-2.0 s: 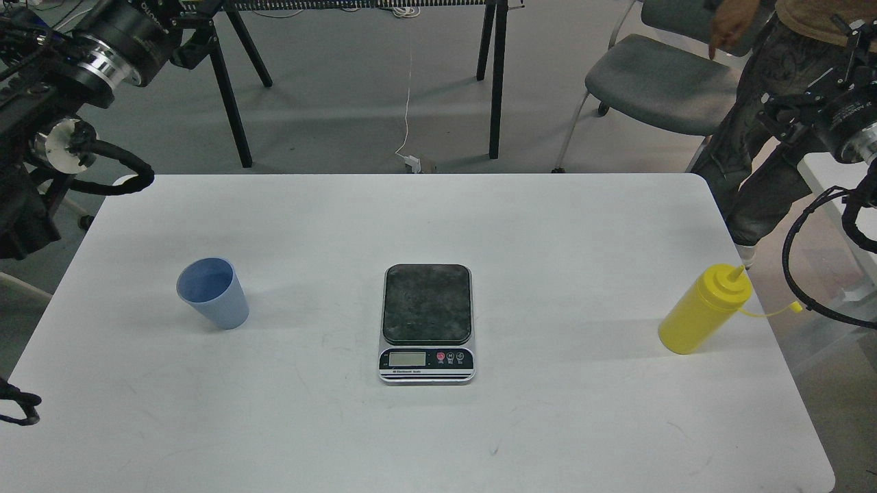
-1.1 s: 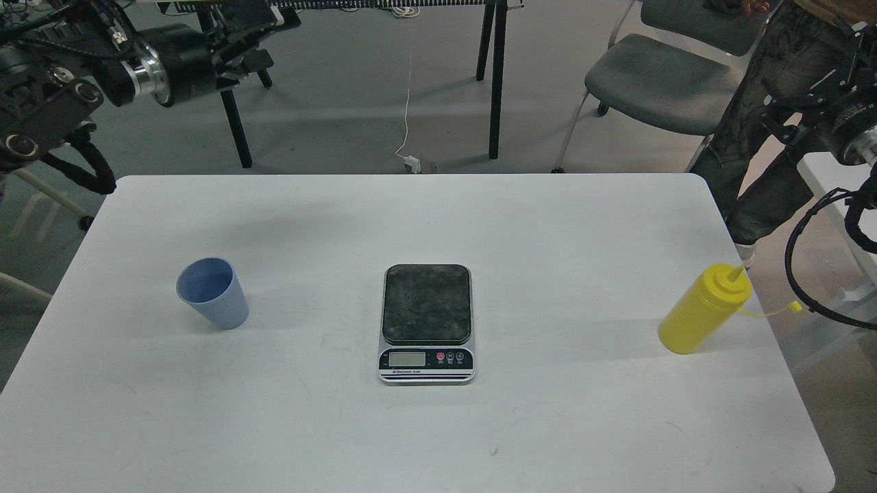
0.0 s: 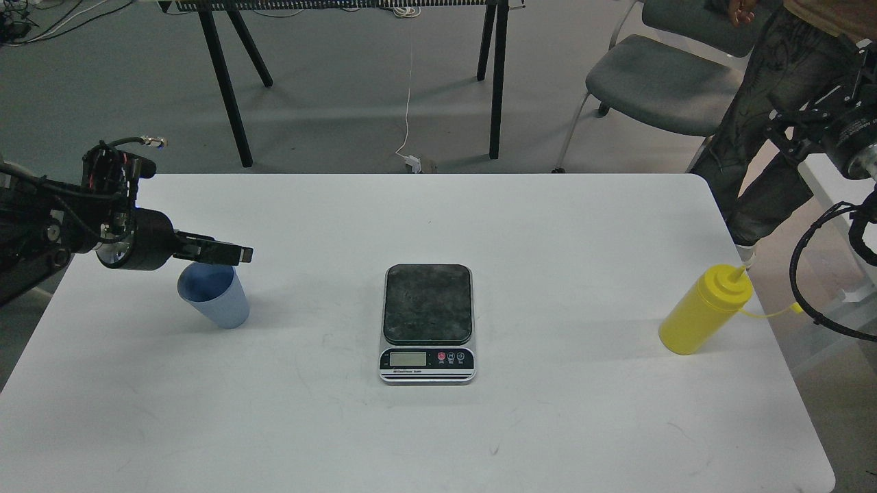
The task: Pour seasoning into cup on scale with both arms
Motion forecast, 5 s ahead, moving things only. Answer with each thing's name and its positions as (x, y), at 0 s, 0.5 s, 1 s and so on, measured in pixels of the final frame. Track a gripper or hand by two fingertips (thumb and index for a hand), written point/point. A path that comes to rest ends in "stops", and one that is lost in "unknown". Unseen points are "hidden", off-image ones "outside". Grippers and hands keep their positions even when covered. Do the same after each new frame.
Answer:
blue plastic cup: (214, 293) (214, 293) (214, 293) (212, 295) (210, 299) (208, 299) (244, 254) (373, 218) (408, 282) (425, 278) (436, 279)
human hand: (751, 18)/(734, 25) (746, 23)/(731, 29) (749, 26)/(735, 34) (754, 23)/(741, 30) (763, 18)/(751, 24) (768, 21)/(757, 28) (766, 21)/(755, 28) (762, 24)/(748, 30) stops
robot's left gripper: (252, 257)/(210, 246) (245, 269)/(203, 258) (218, 273)/(174, 260) (219, 286)/(183, 276) (200, 300)/(197, 299) (200, 294)/(198, 293) (231, 253)/(230, 252) (368, 206)/(367, 203) (408, 270)/(407, 266) (428, 265)/(428, 261) (439, 267)/(438, 262)

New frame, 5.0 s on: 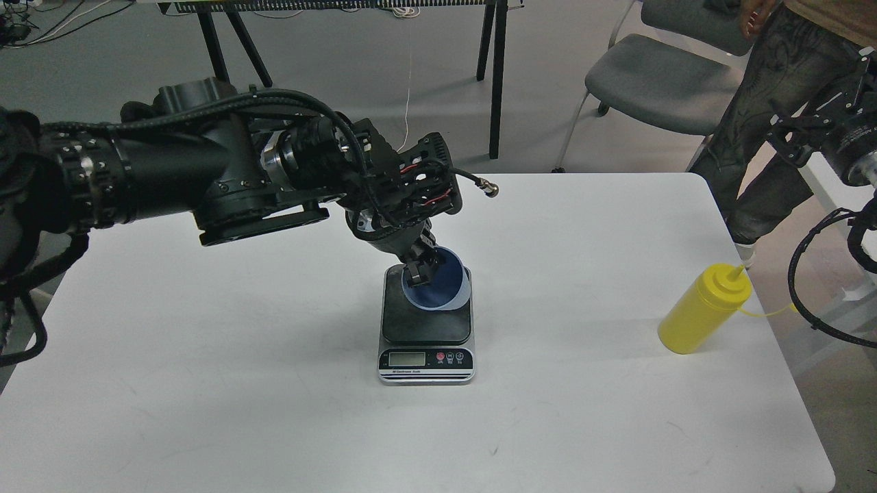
human hand: (758, 29)/(747, 36) (757, 31)/(745, 38) (760, 33)/(748, 41) (758, 34)/(746, 41) (757, 34)/(744, 41) (755, 35)/(743, 42) (754, 34)/(741, 41) (752, 29)/(739, 35) (752, 23)/(738, 28) (762, 18)/(750, 23) (784, 18)/(766, 27)
robot's left gripper: (438, 267)/(438, 262) (441, 266)/(440, 261) (427, 267)/(426, 262) (440, 275)/(440, 270) (437, 276)/(436, 268) (438, 274)/(435, 252) (446, 250)/(438, 226) outside outside (145, 11)/(175, 60) (154, 24)/(182, 73)
robot's right gripper: (848, 44)/(780, 96) (849, 44)/(780, 96) (846, 45)/(778, 96) (851, 53)/(782, 103) (850, 53)/(782, 103) (850, 53)/(781, 103) (850, 53)/(782, 103) outside/(814, 103) outside/(869, 117) outside/(857, 259) (850, 299)/(786, 326)

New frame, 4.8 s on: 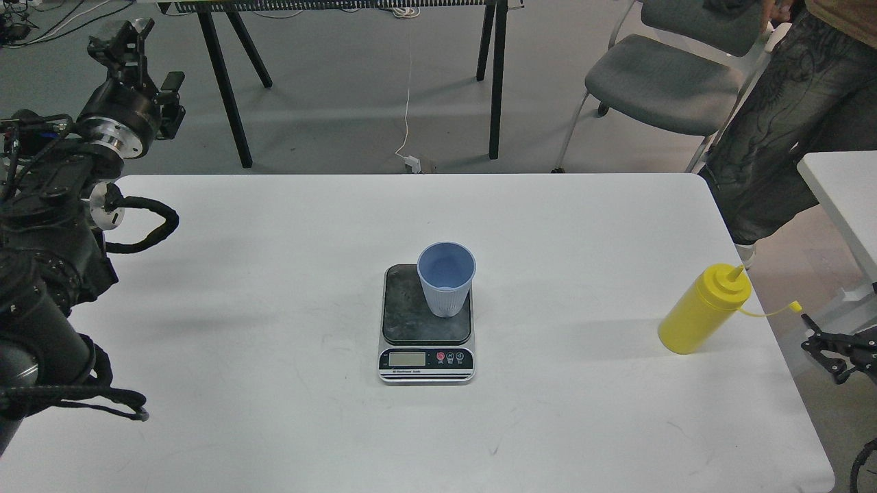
yellow squeeze bottle: (704, 308) (704, 308) (704, 308) (704, 308) (701, 306) (704, 305) (710, 305) (719, 306) (733, 302) (734, 163) (634, 68)
robot's left gripper: (151, 23)/(179, 72) (156, 26)/(184, 75) (155, 37)/(181, 86) (153, 38)/(180, 86) (156, 47)/(182, 95) (156, 48)/(182, 96) (159, 49)/(185, 97) (161, 55)/(186, 102) (160, 55)/(185, 102) (166, 50)/(191, 97) (195, 55)/(219, 102)
robot's right gripper: outside/(816, 312) (788, 313)/(730, 341) (763, 313)/(706, 339) (740, 301)/(683, 325) (736, 288)/(678, 312) (727, 281)/(672, 305) (747, 275)/(688, 300) (746, 281)/(703, 298) (752, 275)/(708, 292) (768, 134)/(730, 172) (605, 27)/(609, 65)

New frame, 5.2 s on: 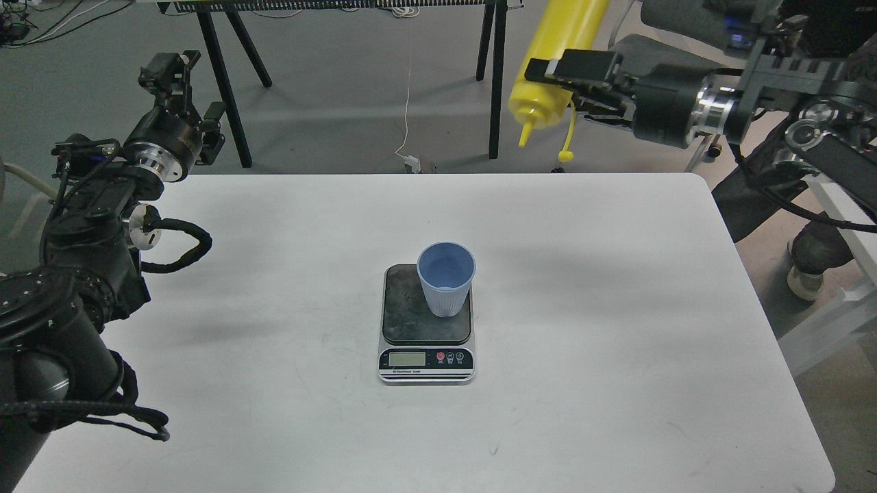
yellow squeeze bottle: (562, 49) (478, 70) (443, 89) (429, 102) (434, 116) (439, 109) (468, 67) (577, 11) (702, 43) (753, 153) (752, 224)
robot's left gripper: (198, 56)/(221, 102) (198, 58)/(221, 105) (202, 52)/(225, 99) (215, 57)/(238, 104) (214, 54)/(237, 101) (215, 55)/(238, 103) (215, 58)/(238, 105) (224, 55)/(246, 102) (226, 61)/(247, 108) stops
robot's right gripper: (516, 77)/(536, 98) (455, 104)/(485, 103) (424, 128)/(456, 116) (419, 153)/(449, 137) (423, 170)/(453, 153) (427, 171)/(457, 153) (432, 109)/(462, 112) outside/(560, 15) outside/(668, 27) (784, 120)/(726, 139) (781, 191)/(726, 202)

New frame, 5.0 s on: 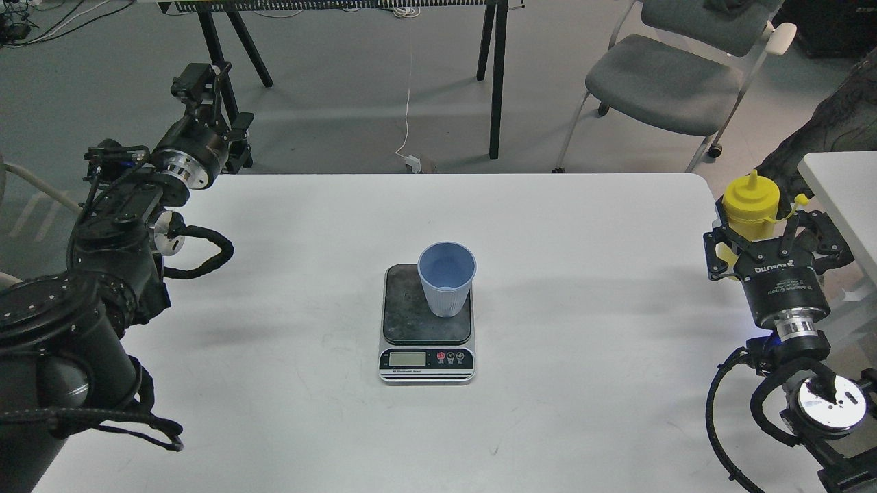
yellow squeeze bottle: (752, 226) (726, 252) (703, 263) (677, 275) (677, 286) (679, 287) stops
robot's left gripper: (229, 66)/(249, 113) (237, 68)/(255, 115) (239, 69)/(256, 116) (244, 70)/(261, 117) (251, 75)/(267, 121) (251, 75)/(268, 121) (252, 75)/(268, 122) (260, 75)/(276, 122) stops
robot's right gripper: (781, 191)/(726, 202) (756, 218)/(704, 228) (734, 232)/(685, 239) (705, 246)/(657, 251) (711, 263)/(654, 269) (714, 275)/(652, 280) (723, 303)/(660, 308) (739, 300)/(674, 306) (752, 299)/(685, 306) (800, 285)/(729, 295) (862, 280)/(788, 301)

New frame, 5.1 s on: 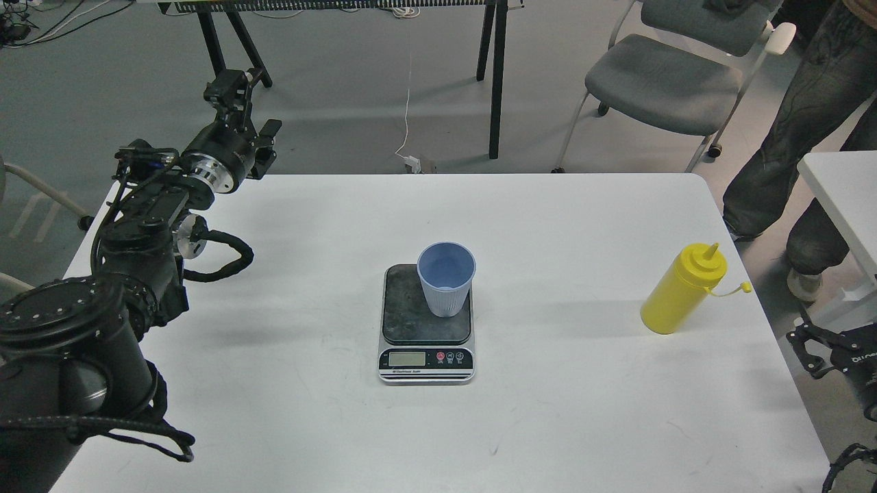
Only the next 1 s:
robot's right gripper: outside/(807, 299) outside (815, 1)/(745, 58)

